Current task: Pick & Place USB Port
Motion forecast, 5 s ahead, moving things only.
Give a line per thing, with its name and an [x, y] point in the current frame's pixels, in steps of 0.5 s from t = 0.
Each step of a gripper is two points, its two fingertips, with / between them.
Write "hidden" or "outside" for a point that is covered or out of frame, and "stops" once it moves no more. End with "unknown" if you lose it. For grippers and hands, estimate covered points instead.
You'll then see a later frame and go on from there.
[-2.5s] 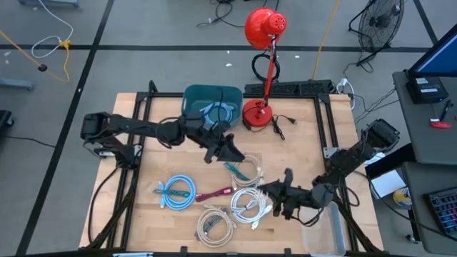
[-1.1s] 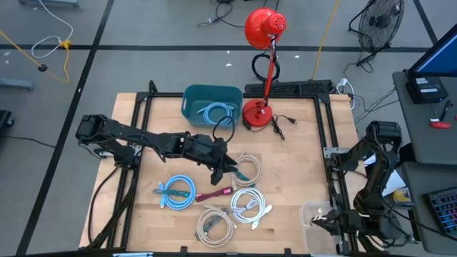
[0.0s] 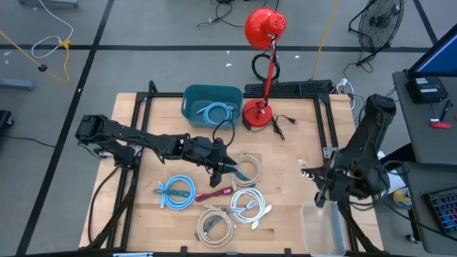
thin white USB cable: [304, 172] [310, 134] [302, 156] [294, 177] [300, 196] [311, 215] [325, 228] [328, 233] [323, 222] [309, 182] [300, 135]
robot's right gripper: [301, 170]/[301, 170] [307, 132]/[307, 132] [314, 128]/[314, 128] [291, 177]/[291, 177] [289, 196]/[289, 196] [312, 217]/[312, 217] [324, 227]/[324, 227] [328, 239]/[328, 239] [328, 240]/[328, 240] [303, 180]/[303, 180] [304, 128]/[304, 128]

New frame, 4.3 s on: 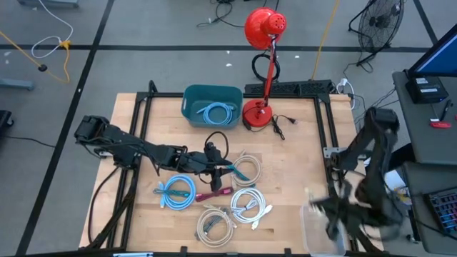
thin white USB cable: [313, 201] [304, 154] [295, 130] [288, 141] [291, 152] [302, 163] [304, 172] [301, 184] [303, 197] [307, 207] [314, 217]
robot's left gripper: [232, 164]/[234, 170] [231, 166]/[232, 172] [229, 165]/[231, 171] [226, 167]/[228, 173] stops
robot's right gripper: [310, 203]/[310, 203] [304, 143]/[304, 143] [284, 126]/[284, 126] [275, 140]/[275, 140] [293, 157]/[293, 157] [299, 159]/[299, 159] [302, 170]/[302, 170] [298, 183]/[298, 183] [300, 196]/[300, 196] [307, 207]/[307, 207] [313, 215]/[313, 215]

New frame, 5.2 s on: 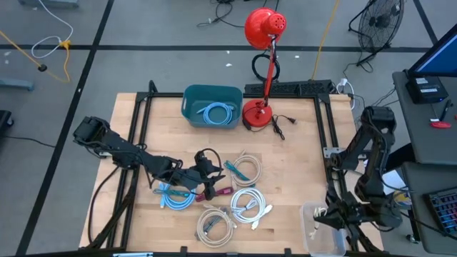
thin white USB cable: [317, 221] [318, 223] [317, 226] [316, 228] [315, 228] [314, 229] [313, 226] [308, 215] [307, 215] [306, 213] [308, 210]
clear plastic container: [322, 228] [322, 228] [322, 228] [322, 228] [322, 228] [322, 228] [322, 228] [320, 211] stops
robot's right gripper: [315, 219]/[315, 219] [316, 222]/[316, 222] [315, 224]/[315, 224] [313, 226]/[313, 226] [313, 227]/[313, 227] [312, 228]/[312, 228] [307, 223]/[307, 222] [303, 212]/[303, 211] [301, 211]/[301, 211] [300, 209]/[300, 209] [301, 203]/[301, 203]

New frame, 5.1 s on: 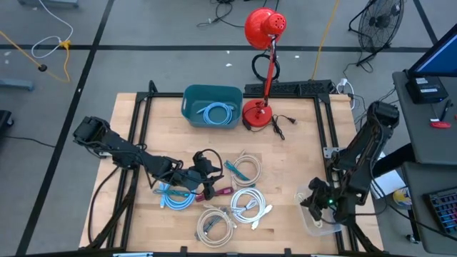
thin white USB cable: [308, 210] [312, 208] [316, 206] [331, 214] [324, 213] [317, 213] [313, 212] stops
robot's left gripper: [222, 170]/[224, 176] [222, 171]/[224, 176] [222, 170]/[224, 176] [222, 170]/[224, 176] [222, 170]/[224, 176] [223, 168]/[226, 174] [225, 161]/[228, 166] [213, 139]/[215, 145] [200, 123]/[204, 127] stops
robot's right gripper: [301, 204]/[301, 204] [305, 203]/[305, 203] [309, 200]/[309, 200] [323, 205]/[324, 204] [314, 204]/[317, 201] [301, 191]/[300, 185] [284, 160]/[286, 154] [268, 137]/[268, 133] [263, 117]/[265, 114] [255, 122]/[256, 119] [256, 134]/[257, 130]

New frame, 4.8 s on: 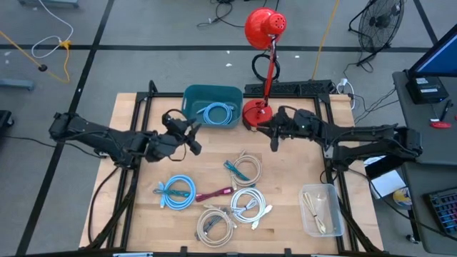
teal USB cable: [172, 193] [172, 193] [172, 193] [172, 193] [172, 193] [172, 193] [172, 193] [173, 191] [184, 176] [190, 160] [213, 164]
coiled blue cable: [178, 192] [178, 192] [178, 192] [178, 192] [178, 192] [178, 192] [178, 192] [178, 193] [208, 183] [213, 181] [213, 181]
robot's left gripper: [197, 118]/[201, 123] [200, 124]/[204, 128] [192, 123]/[196, 128] [180, 148]/[183, 153] [170, 182]/[170, 188] [175, 189]/[176, 195] [171, 187]/[172, 193] [171, 189]/[171, 190] [183, 177]/[183, 178] [187, 160]/[187, 161] [213, 164]/[213, 165]
robot's right gripper: [256, 128]/[257, 124] [246, 140]/[247, 134] [237, 160]/[237, 152] [236, 168]/[234, 159] [238, 166]/[236, 157] [238, 166]/[237, 158] [239, 166]/[237, 158] [238, 166]/[237, 157] [235, 159]/[235, 150] [237, 165]/[235, 156] [250, 166]/[248, 156]

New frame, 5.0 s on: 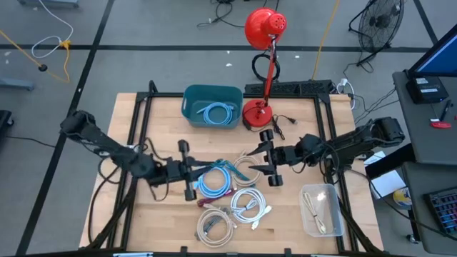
teal USB cable: [214, 165] [231, 157] [237, 157] [243, 158] [248, 158] [250, 158] [256, 155] [281, 163] [301, 193] [313, 203] hidden
robot's left gripper: [215, 164]/[215, 165] [231, 158]/[231, 158] [241, 160]/[241, 161] [242, 157]/[242, 158] [248, 157]/[248, 158] [246, 161]/[246, 164] [225, 179]/[224, 185] [220, 172]/[220, 178] [215, 171]/[215, 177] [213, 175]/[213, 181] [214, 179]/[213, 185]
robot's right gripper: [250, 166]/[248, 156] [247, 165]/[246, 155] [247, 165]/[246, 155] [248, 165]/[246, 155] [248, 163]/[246, 155] [246, 162]/[245, 160] [253, 155]/[253, 154] [279, 161]/[280, 161] [299, 193]/[300, 192] [315, 202]/[316, 202] [323, 203]/[324, 202]

